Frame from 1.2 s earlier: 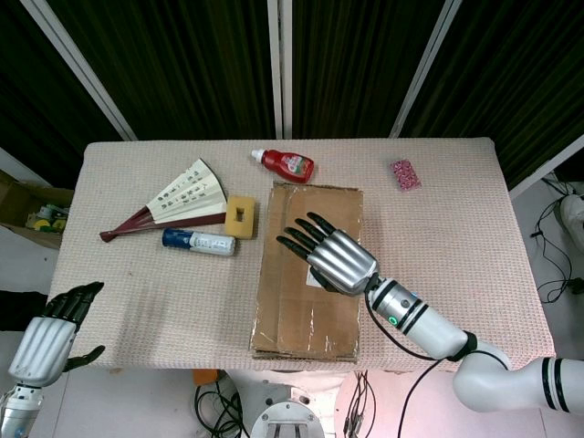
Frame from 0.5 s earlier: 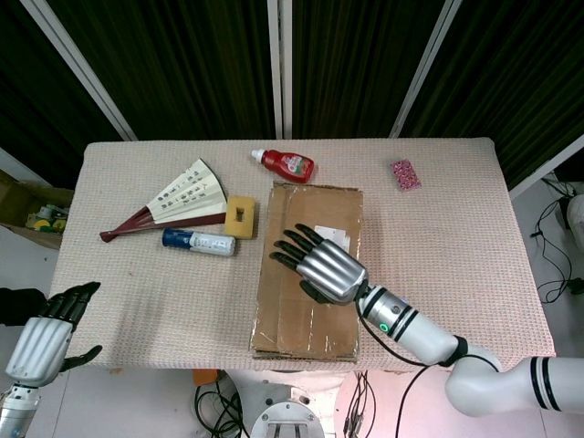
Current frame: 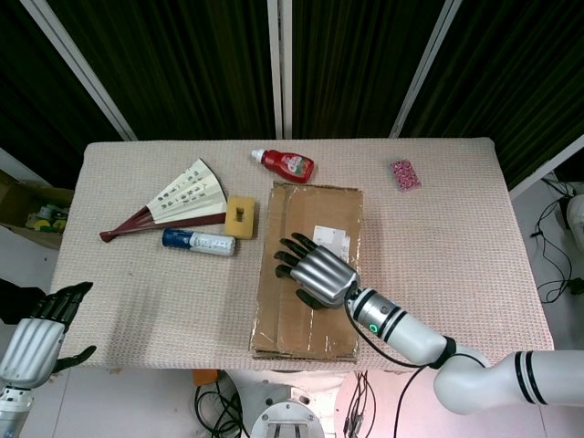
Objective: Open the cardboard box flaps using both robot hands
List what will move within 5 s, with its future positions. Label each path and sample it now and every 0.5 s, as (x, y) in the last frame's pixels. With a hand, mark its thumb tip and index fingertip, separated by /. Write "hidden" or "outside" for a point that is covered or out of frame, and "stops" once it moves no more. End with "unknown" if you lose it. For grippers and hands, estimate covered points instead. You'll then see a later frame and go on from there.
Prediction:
left robot hand: (96, 348)/(92, 284) (92, 348)/(89, 283) (91, 348)/(88, 283) (97, 348)/(95, 283) (103, 348)/(104, 283) (109, 348)/(111, 284) (133, 339)/(147, 279) (224, 354)/(253, 292) (306, 380)/(339, 317) (333, 373)/(361, 318) (336, 366)/(358, 314)
right robot hand: (297, 292)/(277, 275) (294, 290)/(281, 278) (298, 285)/(293, 280) (334, 275)/(328, 273) (380, 276)/(372, 275) (437, 288)/(424, 276) (510, 286)/(494, 246) outside outside outside outside

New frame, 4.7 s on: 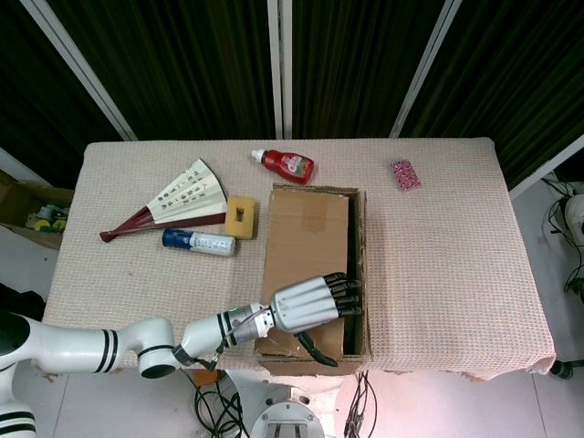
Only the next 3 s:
cardboard box: (315, 276) (315, 276) (312, 276) (313, 275) (306, 272) stops
left robot hand: (336, 365)/(360, 312) (336, 366)/(357, 316) (334, 370)/(351, 318) (316, 354)/(325, 294) (280, 330)/(280, 272) (248, 314)/(238, 270) (197, 297)/(198, 234)

